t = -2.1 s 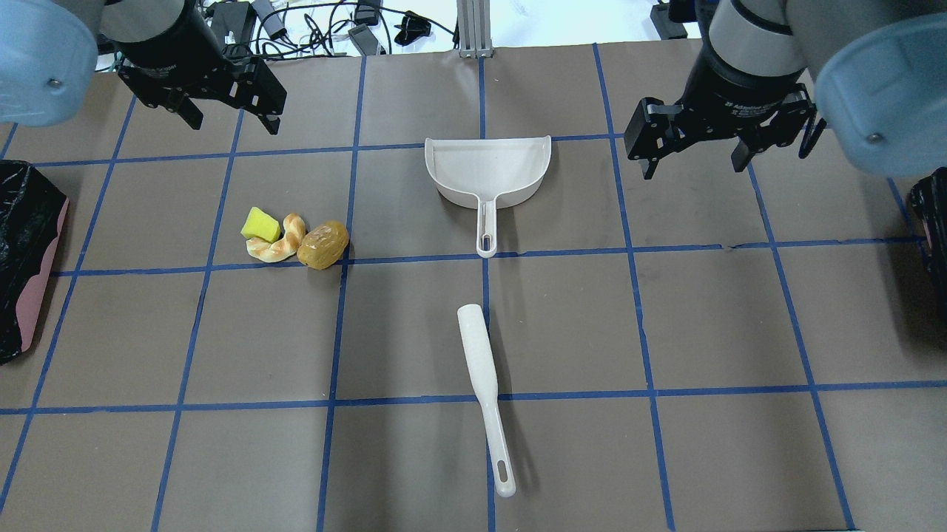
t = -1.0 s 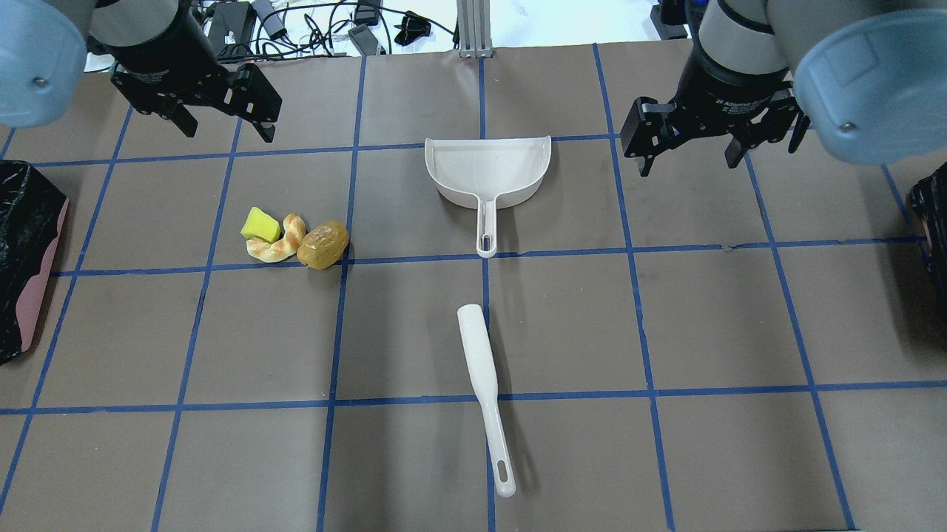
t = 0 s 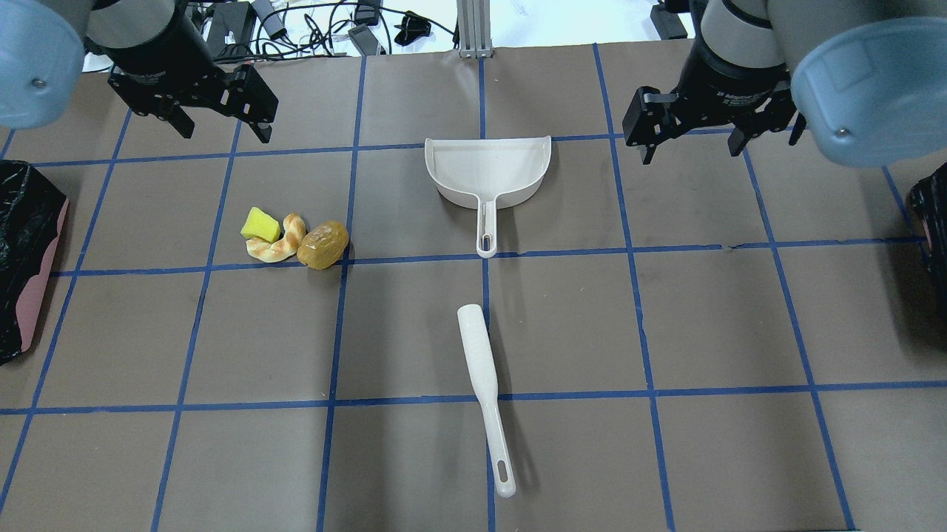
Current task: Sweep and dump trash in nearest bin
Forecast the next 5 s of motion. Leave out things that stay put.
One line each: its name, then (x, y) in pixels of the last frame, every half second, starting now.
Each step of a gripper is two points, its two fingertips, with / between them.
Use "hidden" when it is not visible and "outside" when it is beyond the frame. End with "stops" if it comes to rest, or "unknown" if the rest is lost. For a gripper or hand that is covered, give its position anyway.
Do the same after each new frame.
white dustpan: (487, 179) (487, 179) (487, 179) (487, 179) (487, 179) (487, 179) (490, 179) (497, 179) (504, 179) (491, 125) (395, 82)
robot's left gripper: (193, 132)/(265, 137) (197, 116)/(265, 117) (247, 73)/(309, 72) (348, 85)/(406, 85) (415, 135)/(469, 138) (449, 179)/(501, 185) (460, 212)/(511, 218) (467, 223)/(501, 228) (473, 227)/(492, 229) (458, 178)/(478, 181) (334, 114)/(352, 120)
robot's right gripper: (647, 158)/(728, 151) (641, 168)/(721, 161) (579, 212)/(655, 204) (507, 285)/(578, 275) (481, 354)/(545, 339) (473, 384)/(534, 369) (456, 395)/(512, 381) (477, 421)/(526, 408) (475, 425)/(518, 416) (482, 429)/(504, 424) (485, 427)/(502, 423)

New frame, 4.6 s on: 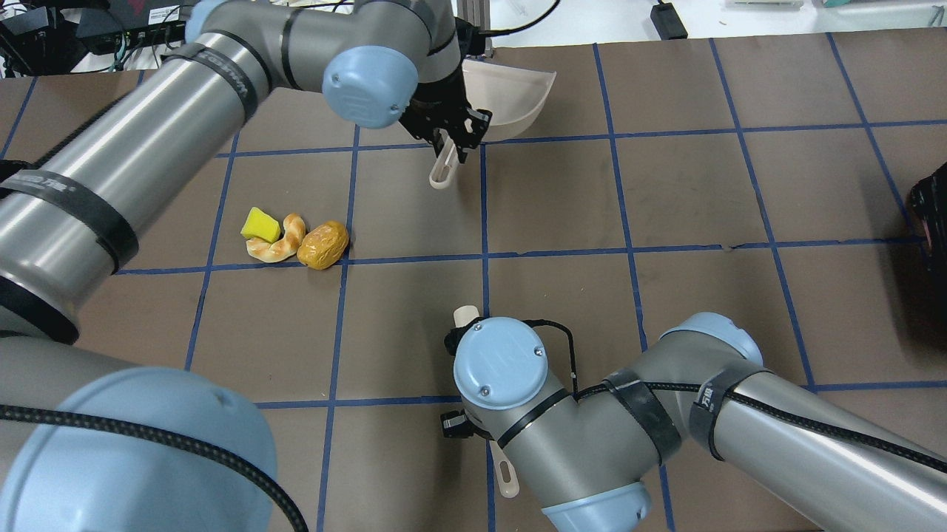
white dustpan: (485, 106) (366, 75) (259, 118) (188, 165) (170, 199) (180, 218) (183, 230) (185, 234) stops
white hand brush: (485, 398) (487, 392) (482, 360) (480, 325) (469, 289) (426, 255) (395, 274) (367, 278) (339, 275) (316, 261) (300, 253)
robot's left gripper: (441, 158)/(460, 161) (300, 113)/(318, 119) (166, 136)/(176, 148) (65, 161)/(63, 178) (68, 174)/(61, 191) (86, 187)/(78, 203) (89, 202)/(80, 217) (95, 213)/(87, 228) stops
robot's right gripper: (484, 429)/(503, 425) (485, 425)/(502, 421) (483, 399)/(500, 395) (476, 353)/(495, 351) (469, 327)/(487, 326) (413, 292)/(431, 291) (375, 308)/(392, 309) (340, 315)/(356, 317) (316, 312)/(331, 315) (293, 296)/(308, 299) (278, 288)/(293, 291)

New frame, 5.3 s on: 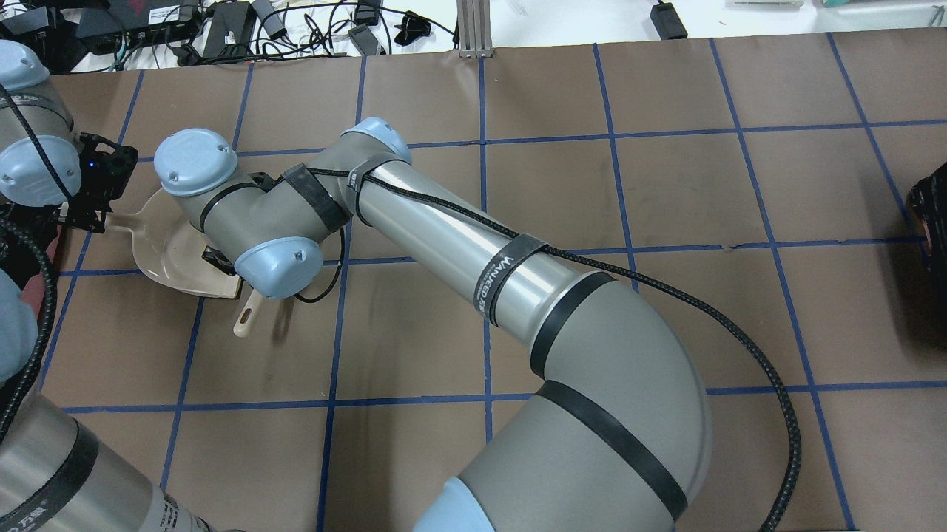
white dustpan: (188, 236) (188, 235) (188, 235) (188, 233) (188, 233) (190, 231) (193, 229) (189, 218) (172, 186) (92, 156) (9, 164)
white hand brush: (283, 251) (252, 242) (231, 238) (206, 235) (189, 237) (198, 240) (218, 232) (266, 209) (346, 178) (430, 216) (489, 301)
yellow sponge piece: hidden (186, 226) (175, 229) hidden hidden hidden hidden (172, 225) (156, 200) (75, 180) hidden
curved croissant: hidden hidden hidden (185, 256) hidden hidden hidden (190, 237) (178, 209) (102, 186) hidden
golden-brown bread roll: hidden hidden hidden hidden hidden hidden hidden hidden (200, 166) (118, 139) (11, 150)
robot's left gripper: (100, 215)/(93, 230) (100, 215)/(93, 230) (100, 215)/(94, 230) (101, 214)/(94, 229) (102, 215)/(95, 230) (104, 215)/(97, 230) (105, 215)/(98, 230) (106, 202)/(100, 218) (83, 183)/(80, 200) outside outside
robot's right gripper: (260, 284)/(275, 288) (228, 273)/(243, 278) (206, 269)/(223, 274) (178, 266)/(195, 271) (162, 267)/(179, 273) (175, 272)/(193, 277) (188, 270)/(205, 275) (241, 239)/(259, 242) (328, 224)/(345, 225) (428, 260)/(446, 259) (485, 340)/(504, 339)

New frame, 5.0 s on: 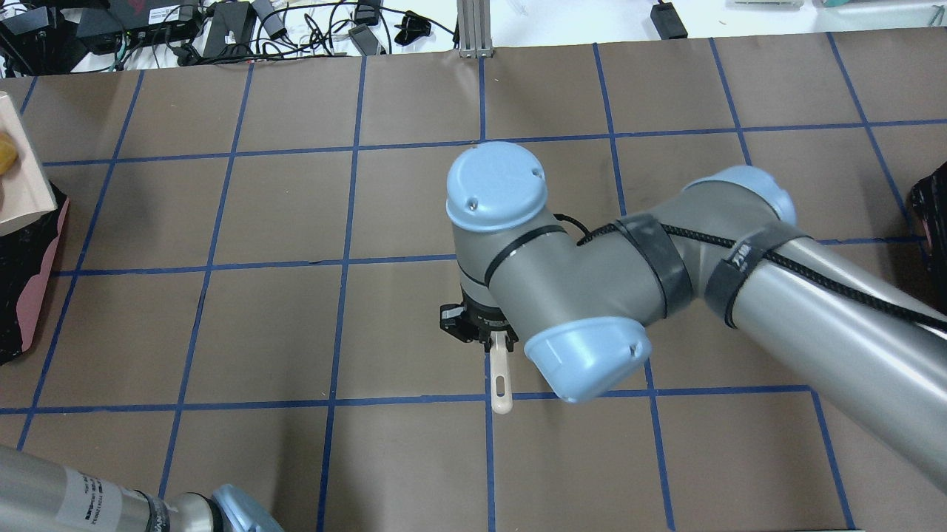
white dustpan: (3, 166) hidden hidden hidden hidden hidden hidden hidden (98, 53) (237, 57) (352, 96)
white hand brush: (493, 309) (485, 355) (483, 364) (489, 375) stops
robot's left gripper: outside outside outside outside outside outside outside outside outside (144, 93)/(161, 109) (293, 150)/(313, 159)
robot's right gripper: (487, 345)/(506, 344) (476, 383)/(494, 383) (478, 391)/(496, 390) (488, 402)/(505, 400) (487, 404)/(504, 402) (483, 402)/(508, 399) (463, 393)/(523, 387) (442, 336)/(506, 330) (473, 211)/(541, 202) (598, 114)/(669, 107) (687, 105)/(763, 97)

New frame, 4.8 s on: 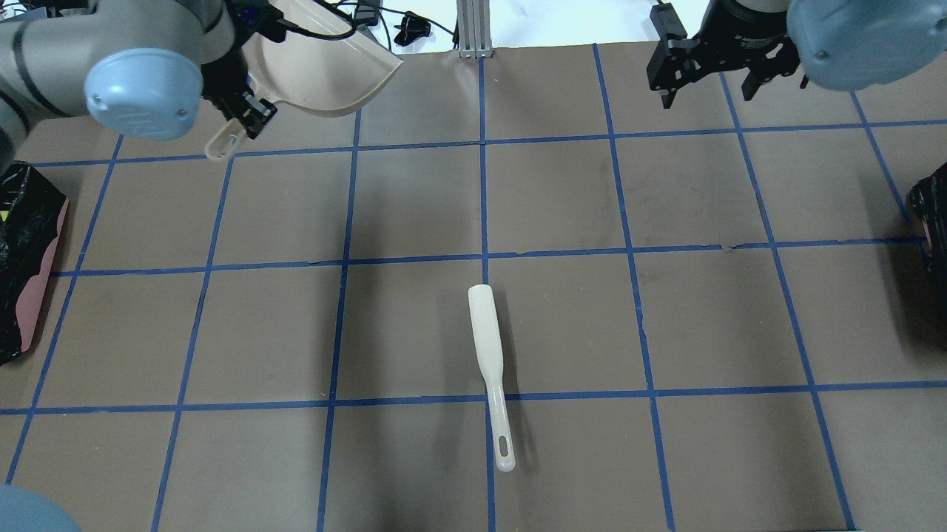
white dustpan: (314, 71) (394, 124) (442, 159) (463, 175) (479, 186) (485, 189) stops
robot's left gripper: (230, 119)/(249, 131) (344, 182)/(364, 187) (407, 217)/(427, 220) (439, 235)/(459, 236) (460, 247)/(480, 248) (465, 249)/(484, 250) (470, 245)/(490, 246) (473, 244)/(492, 244) (466, 240)/(502, 239) (434, 213)/(490, 213) (328, 158)/(386, 149)
robot's right gripper: (663, 102)/(737, 95) (664, 104)/(738, 97) (626, 129)/(698, 119) (632, 135)/(705, 124) (632, 139)/(706, 127) (635, 143)/(709, 130) (643, 148)/(717, 133) stops

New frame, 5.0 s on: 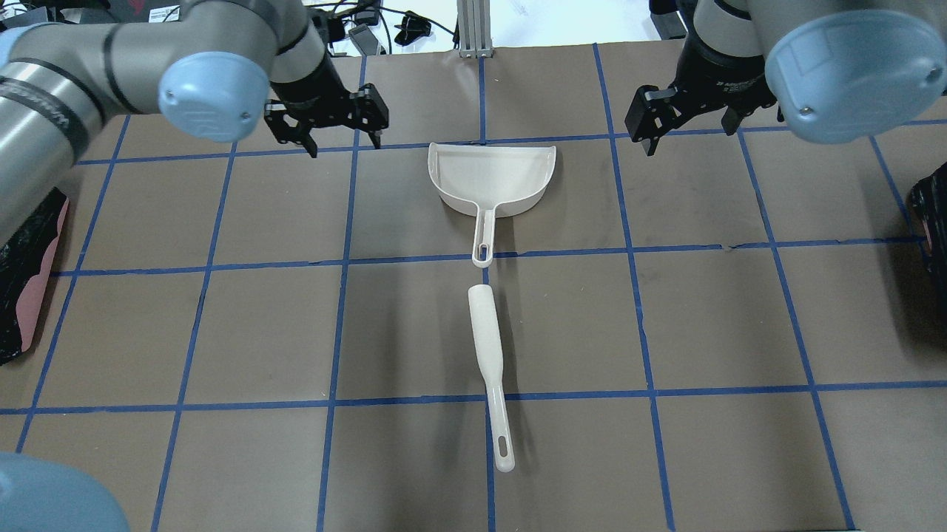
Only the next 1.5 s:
robot's left gripper: (317, 154)/(375, 146) (209, 141)/(273, 137) (186, 156)/(255, 153) (208, 167)/(276, 167)

